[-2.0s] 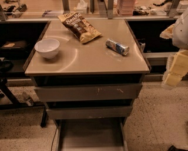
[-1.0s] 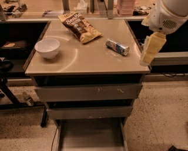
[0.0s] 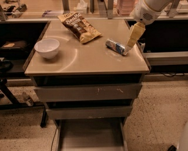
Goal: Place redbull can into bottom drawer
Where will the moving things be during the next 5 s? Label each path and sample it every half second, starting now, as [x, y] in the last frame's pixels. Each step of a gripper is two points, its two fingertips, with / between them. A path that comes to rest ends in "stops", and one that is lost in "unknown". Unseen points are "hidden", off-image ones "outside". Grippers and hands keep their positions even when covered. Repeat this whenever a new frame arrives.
blue and silver Red Bull can: [117, 47] [117, 47] [117, 47] [117, 47] [117, 47] [117, 47] [117, 47] [116, 48] [114, 49] [115, 50] [115, 52]
robot gripper with yellow fingers: [127, 50]/[130, 16] [125, 53]/[133, 23] [123, 55]/[132, 27] [119, 56]/[130, 31] [116, 58]/[127, 35] [113, 58]/[125, 37] [110, 58]/[122, 39] [112, 54]/[116, 45] [112, 52]/[115, 46] [113, 53]/[116, 47] [114, 55]/[117, 47]

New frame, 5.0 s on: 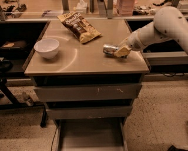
blue and silver Red Bull can: [115, 52] [118, 59] [126, 74] [131, 94] [130, 107] [126, 116] [116, 124] [112, 129] [110, 133] [110, 133] [108, 134]
robot gripper with yellow fingers: [114, 55]/[117, 47] [117, 63]/[120, 53] [125, 79]/[128, 67] [129, 100]/[133, 88] [128, 113]/[132, 101] [124, 122]/[128, 111] [115, 129]/[118, 119] [111, 134]/[114, 124] [110, 137]/[112, 128] [109, 138]/[112, 129] [108, 138]/[110, 130]

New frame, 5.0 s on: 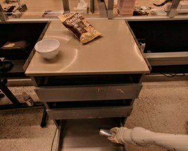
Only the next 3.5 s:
blue and silver Red Bull can: [108, 134] [105, 138] [102, 139] [101, 139] [101, 139] stops
robot gripper with yellow fingers: [108, 138]/[110, 130] [105, 142]/[108, 133] [102, 144]/[105, 135] [101, 143]/[103, 135] [101, 143]/[104, 135] [101, 144]/[104, 135] [101, 145]/[105, 133] [100, 150]/[107, 129]

